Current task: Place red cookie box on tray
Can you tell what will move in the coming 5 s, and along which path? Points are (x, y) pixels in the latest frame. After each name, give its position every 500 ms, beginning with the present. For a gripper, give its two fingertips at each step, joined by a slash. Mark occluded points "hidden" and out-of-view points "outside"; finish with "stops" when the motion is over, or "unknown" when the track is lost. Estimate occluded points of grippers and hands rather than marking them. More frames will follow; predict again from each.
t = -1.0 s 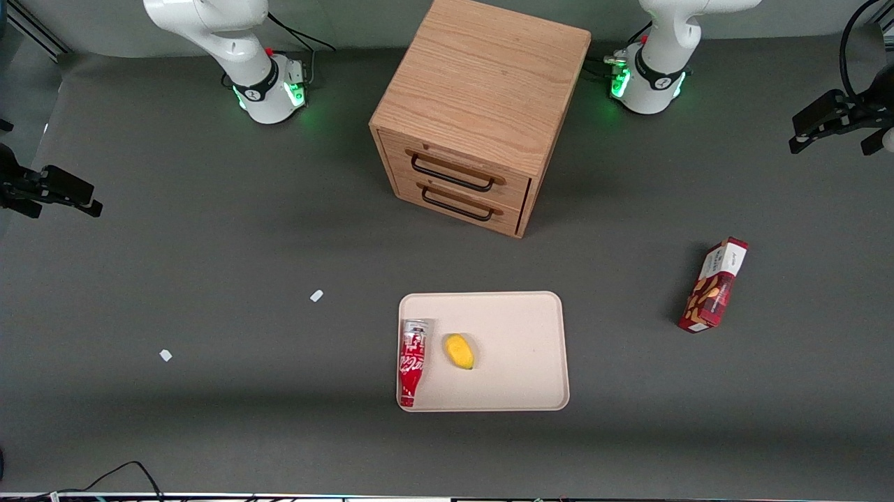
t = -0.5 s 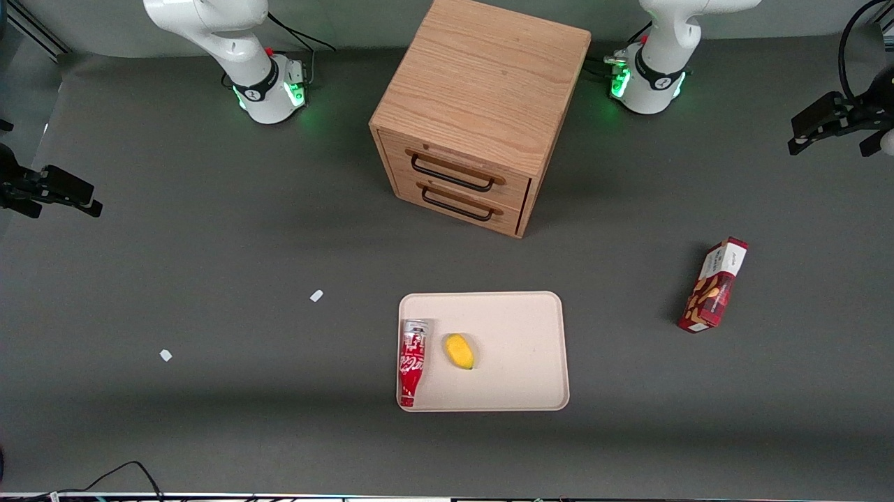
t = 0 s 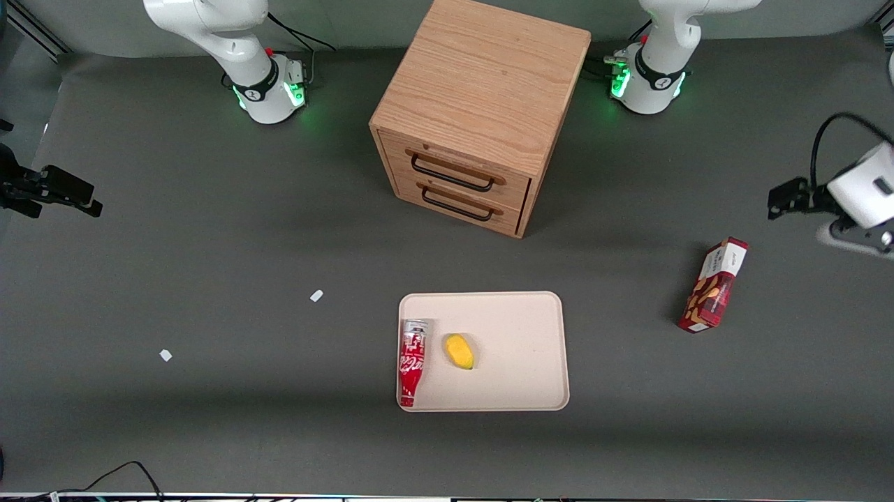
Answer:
red cookie box: (714, 284) (714, 284) (714, 284) (714, 284) (718, 288) (726, 293) (716, 305) (645, 326) (576, 342) (553, 343) (549, 343)
gripper: (772, 217)/(831, 229) (724, 274)/(770, 288) (697, 279)/(737, 294) (695, 280)/(733, 294) (703, 287)/(718, 292) (714, 292)/(721, 295) (724, 306)/(731, 307) (637, 335)/(645, 335) (571, 347)/(577, 347) (547, 350)/(553, 350) (540, 351)/(561, 352)

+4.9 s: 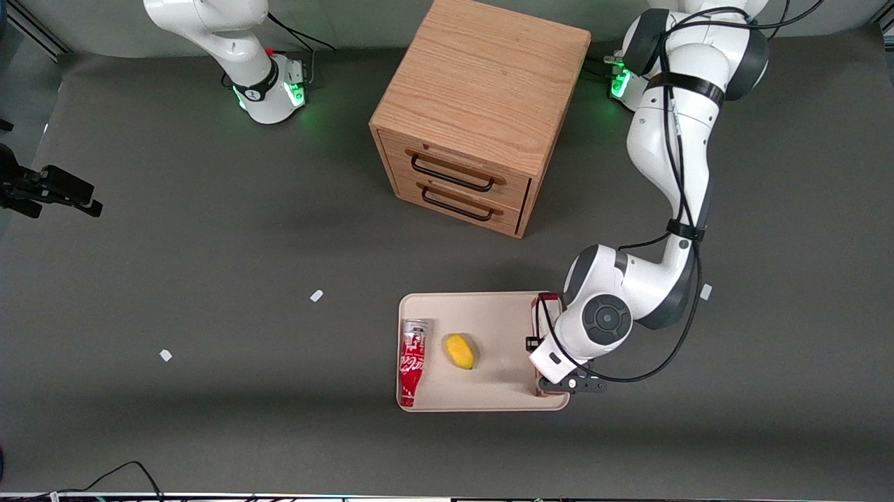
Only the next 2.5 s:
gripper: (542, 351)/(558, 351) (540, 356)/(582, 357) (613, 332)/(661, 327) (738, 247)/(792, 243) (811, 185)/(871, 179) (806, 154)/(868, 149)

